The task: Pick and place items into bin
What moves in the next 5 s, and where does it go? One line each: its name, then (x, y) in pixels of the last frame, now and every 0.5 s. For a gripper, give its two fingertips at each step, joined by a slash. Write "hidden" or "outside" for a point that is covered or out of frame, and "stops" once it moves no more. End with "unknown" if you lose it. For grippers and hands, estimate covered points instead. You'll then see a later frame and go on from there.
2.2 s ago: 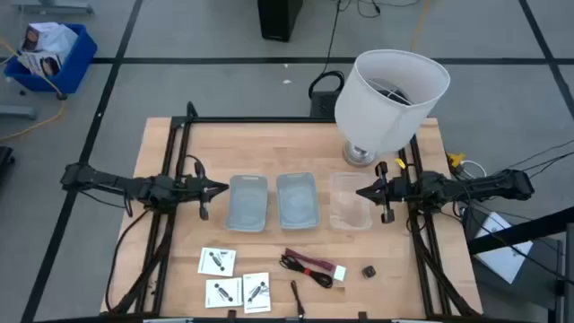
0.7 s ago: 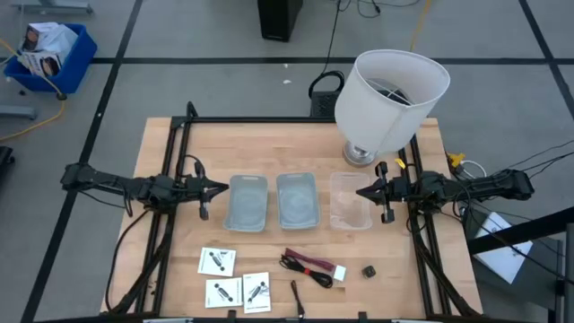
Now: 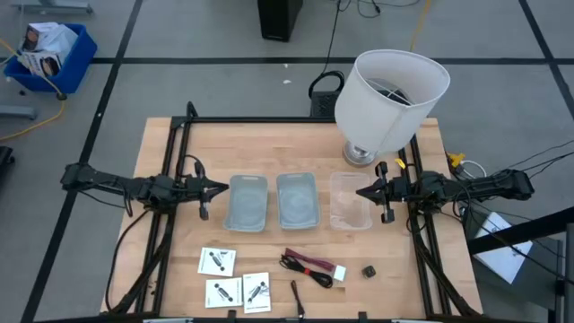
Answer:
robot's right gripper: (355, 194)/(355, 194) (355, 194)/(355, 194) (355, 194)/(355, 194) (355, 194)/(355, 194) (357, 193)/(357, 193) (357, 213)/(355, 204) (361, 255)/(356, 238) (363, 279)/(359, 262) (368, 282)/(363, 265) stops

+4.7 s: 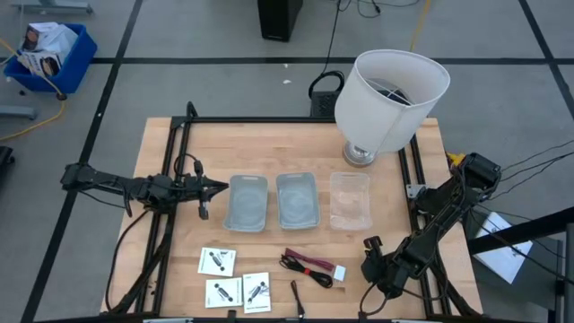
robot's right gripper: (371, 280)/(365, 264) (368, 278)/(365, 269) (355, 267)/(352, 257) (352, 206)/(355, 198) (348, 208)/(349, 200) (349, 211)/(350, 204) (347, 212)/(349, 203) (346, 207)/(347, 196) (342, 221)/(339, 210) (339, 247)/(338, 247) (340, 270)/(338, 267)

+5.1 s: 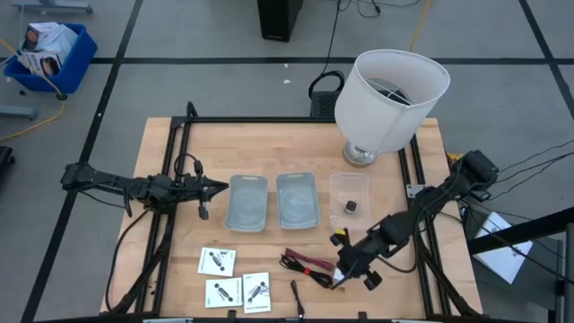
white charger block: (339, 273) (339, 273) (339, 273) (339, 273) (339, 271) (346, 209) (347, 194) (348, 190) hidden hidden (346, 194)
robot's right gripper: (342, 273)/(338, 268) (343, 279)/(333, 268) (345, 280)/(334, 271) (344, 278)/(335, 270) (343, 274)/(336, 266) (347, 212)/(346, 203) (345, 197)/(345, 188) (346, 193)/(346, 185) (343, 197)/(344, 188) stops

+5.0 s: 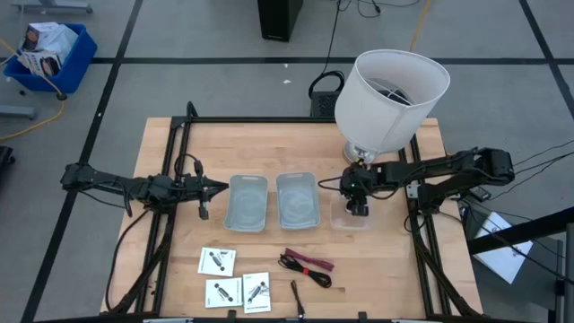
robot's left gripper: (229, 185)/(229, 187) (229, 185)/(229, 187) (229, 185)/(229, 187) (229, 185)/(229, 186) (229, 185)/(229, 187) (229, 185)/(229, 187) (229, 185)/(229, 187) (228, 183)/(228, 185) (226, 182)/(226, 184) (236, 201)/(236, 203) (272, 230)/(272, 232)
robot's right gripper: (347, 197)/(347, 189) (346, 198)/(346, 188) (342, 191)/(343, 181) (344, 196)/(344, 195) (353, 201)/(353, 200) stops

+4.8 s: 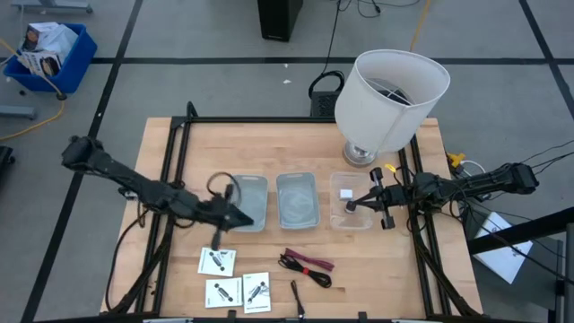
maroon bundled cable: (309, 260) (309, 260) (309, 260) (309, 260) (309, 260) (309, 256) (310, 250) (311, 244) (299, 207) (295, 200) (297, 201)
robot's left gripper: (256, 222)/(256, 224) (295, 247)/(294, 251) (317, 257)/(313, 271) (317, 255)/(313, 269) (313, 253)/(310, 266) (312, 257)/(309, 271) (312, 267)/(311, 268) (318, 250)/(317, 252) (298, 199)/(297, 200) stops

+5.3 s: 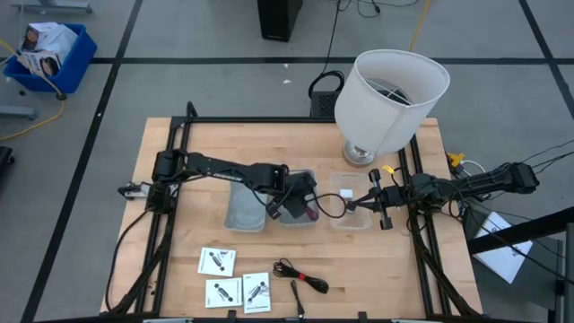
black cable with red tie: (300, 276) (300, 276) (300, 276) (300, 276) (300, 276) (300, 276) (301, 275) (300, 268) (294, 247) (293, 219) (292, 197)
robot's left gripper: (302, 200)/(301, 201) (304, 195)/(300, 199) (309, 203)/(306, 210) (310, 280)/(310, 280) (315, 279)/(315, 281) (317, 268)/(314, 283) (309, 272)/(305, 289) (307, 276)/(306, 278) (298, 228)/(297, 231) (294, 193)/(292, 195) (300, 194)/(298, 196)

